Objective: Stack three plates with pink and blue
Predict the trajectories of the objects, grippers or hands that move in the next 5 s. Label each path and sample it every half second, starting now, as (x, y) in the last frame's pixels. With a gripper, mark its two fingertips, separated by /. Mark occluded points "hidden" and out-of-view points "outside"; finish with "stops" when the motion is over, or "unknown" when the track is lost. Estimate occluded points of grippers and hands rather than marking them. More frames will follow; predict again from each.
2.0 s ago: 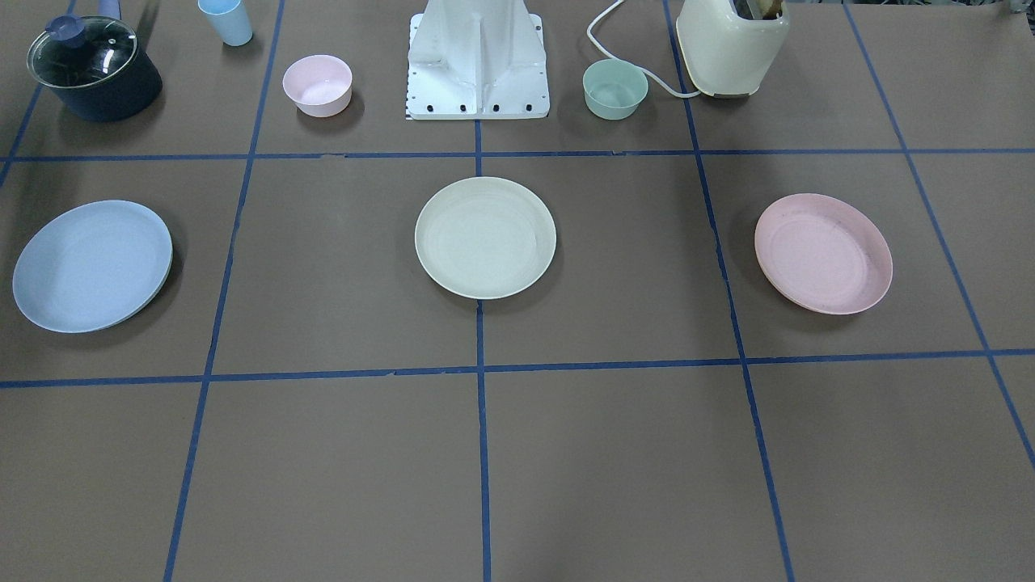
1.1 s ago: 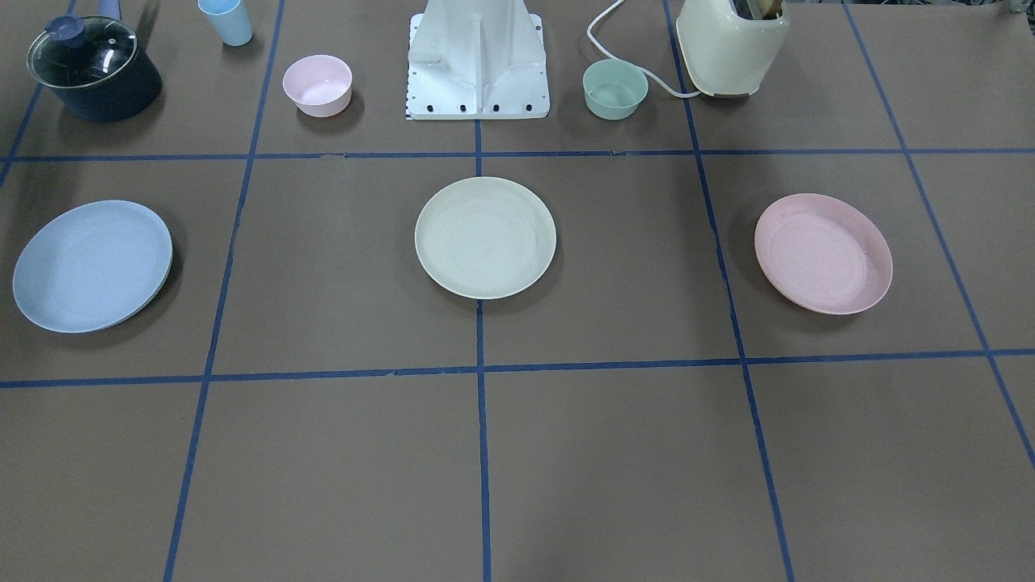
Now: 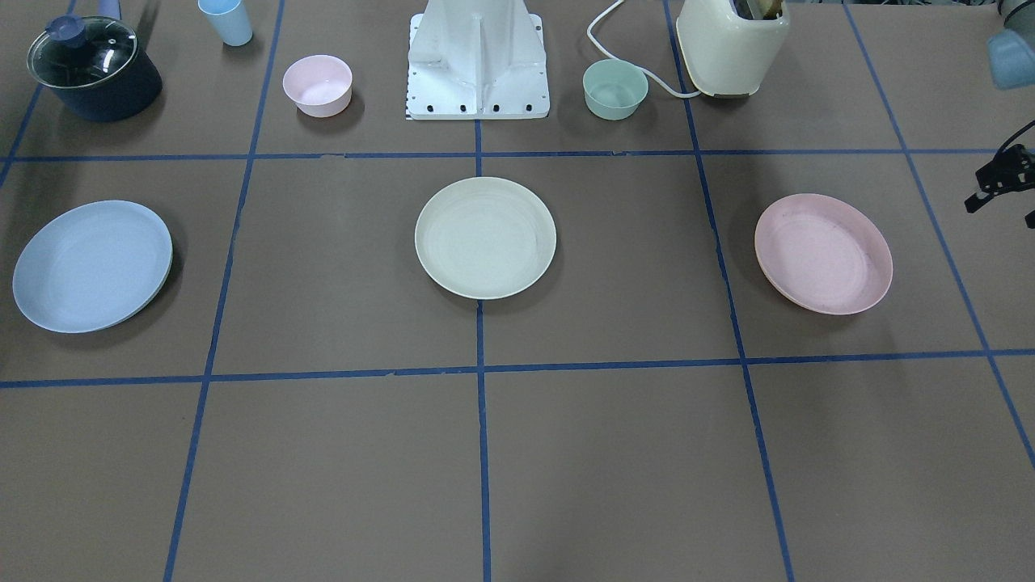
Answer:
pink plate: (823, 254) (823, 254) (823, 254) (823, 254) (823, 254) (822, 255) (820, 257) (782, 259) (700, 256) (544, 236) (520, 235)
robot's left gripper: (1024, 224)/(968, 210) (958, 250)/(909, 236) (924, 258)/(879, 244) (908, 259)/(872, 247) (899, 265)/(869, 255) (893, 272)/(868, 264) (881, 274)/(876, 272) (861, 274)/(859, 273) (769, 259)/(767, 258) (610, 237)/(607, 236) (553, 221)/(551, 221)

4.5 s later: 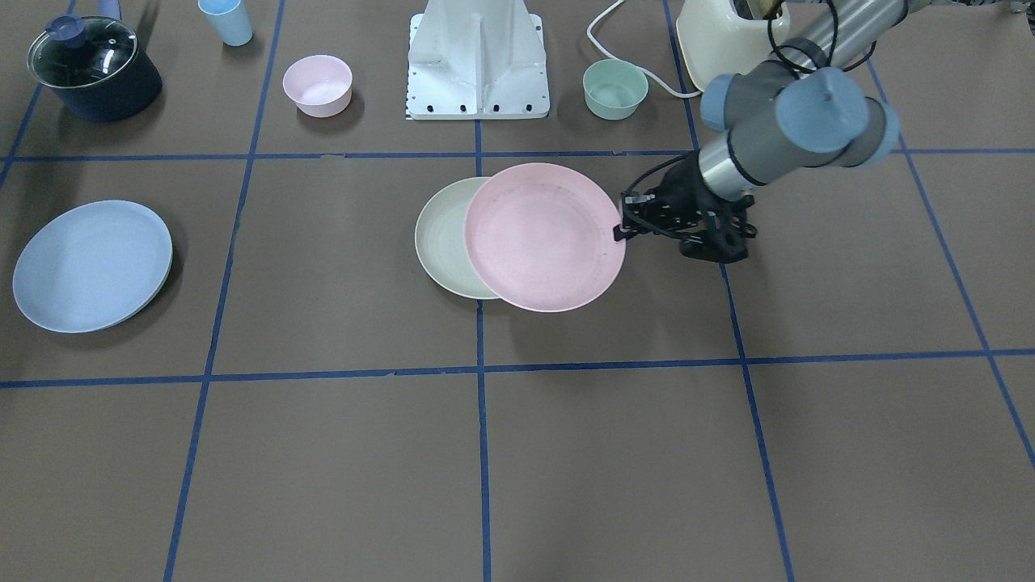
pink plate: (545, 236) (521, 235) (497, 235) (485, 234) stops
blue plate: (92, 265) (92, 265) (92, 265) (92, 265) (93, 266) (96, 268) (98, 270) (162, 280) (239, 285) (327, 262) (415, 239)
robot's left gripper: (617, 238)/(614, 238) (554, 222)/(552, 221) (548, 218)/(543, 217) (565, 220)/(533, 212) (575, 226)/(541, 217) (576, 226)/(542, 218) (576, 226)/(541, 218) (579, 226)/(545, 218) (638, 230)/(605, 221) (700, 244)/(666, 234) (706, 246)/(672, 236)
robot's right gripper: outside outside outside outside (10, 277)/outside (41, 286)/outside (30, 286)/(13, 289) (44, 276)/(41, 277) (184, 287)/(181, 288) (387, 240)/(385, 241) (425, 210)/(422, 210)

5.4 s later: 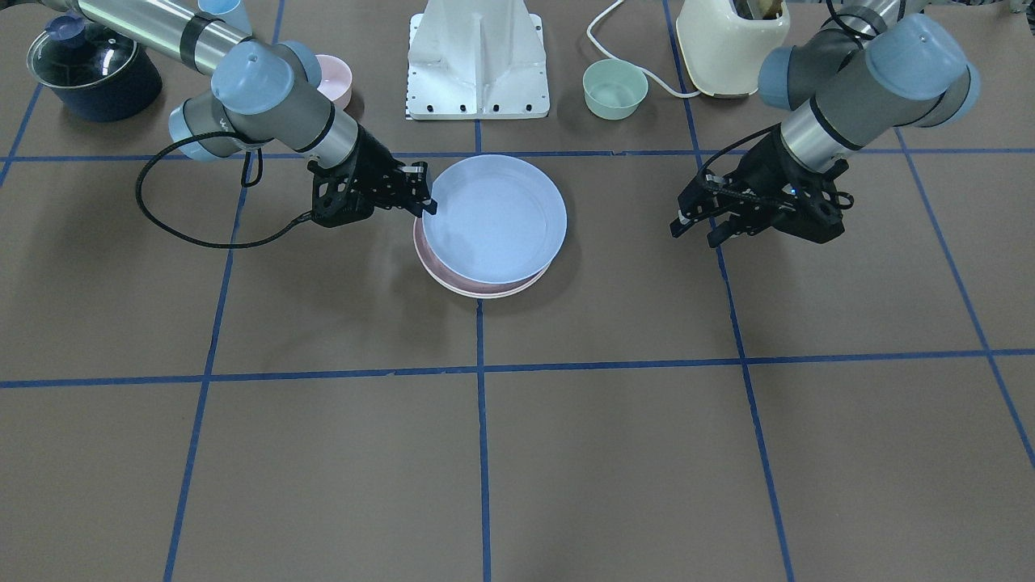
robot's left gripper: (707, 244)/(673, 235) (721, 249)/(687, 239) (825, 260)/(788, 247) (969, 277)/(927, 262) outside/(1028, 271) outside outside outside outside outside outside
robot's right gripper: (427, 207)/(419, 209) (398, 216)/(356, 224) (230, 266)/(184, 272) (46, 297)/outside outside outside outside outside outside outside outside

